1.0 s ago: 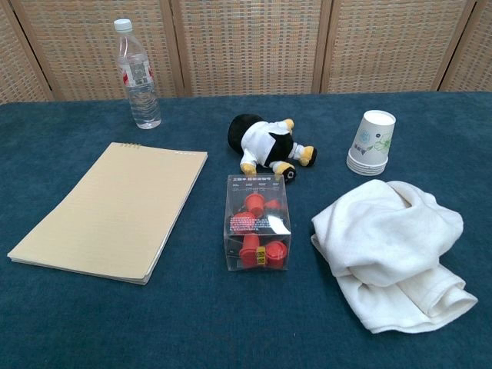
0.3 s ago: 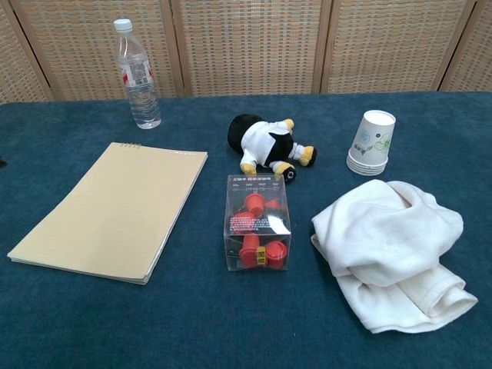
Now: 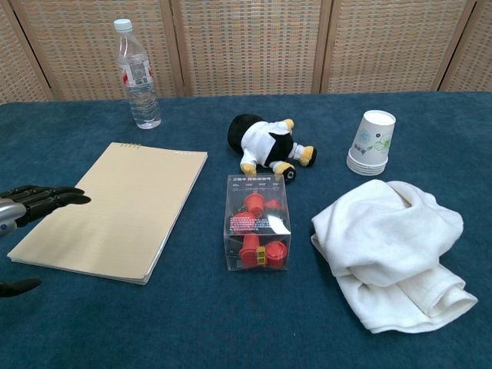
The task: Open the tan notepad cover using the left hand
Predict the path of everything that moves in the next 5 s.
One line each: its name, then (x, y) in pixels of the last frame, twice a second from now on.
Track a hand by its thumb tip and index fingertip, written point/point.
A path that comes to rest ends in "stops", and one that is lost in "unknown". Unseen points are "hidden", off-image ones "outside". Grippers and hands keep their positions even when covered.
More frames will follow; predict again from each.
tan spiral notepad: (115, 210) (115, 210) (115, 210) (115, 209) (115, 207) (115, 208) (119, 202) (121, 201) (121, 201) (118, 203) (106, 220)
left robot hand: (41, 281)/(91, 200) (61, 276)/(107, 206) (78, 275)/(119, 210) (82, 271)/(121, 207) (81, 268)/(118, 204) (83, 269)/(121, 207) (84, 255)/(121, 199) (86, 193)/(117, 153) (90, 187)/(117, 162) (91, 185)/(105, 184) (49, 199)/(71, 198)

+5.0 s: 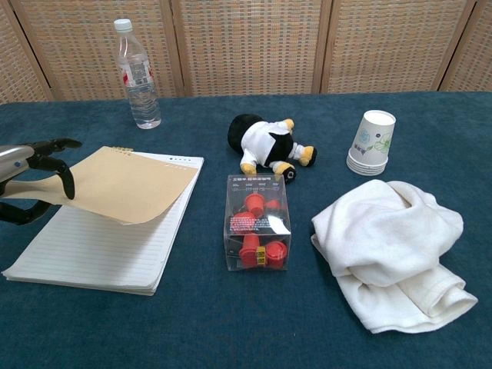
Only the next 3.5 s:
tan spiral notepad: (106, 220) (82, 260) (82, 257) (83, 228) (93, 216) (105, 222) (110, 231) (111, 235)
left robot hand: (49, 199)/(71, 198) (0, 234)/(14, 234) (0, 188)/(4, 185) (13, 111)/(23, 109) (68, 73)/(80, 69) (101, 75)/(112, 65) (72, 56)/(90, 18) outside

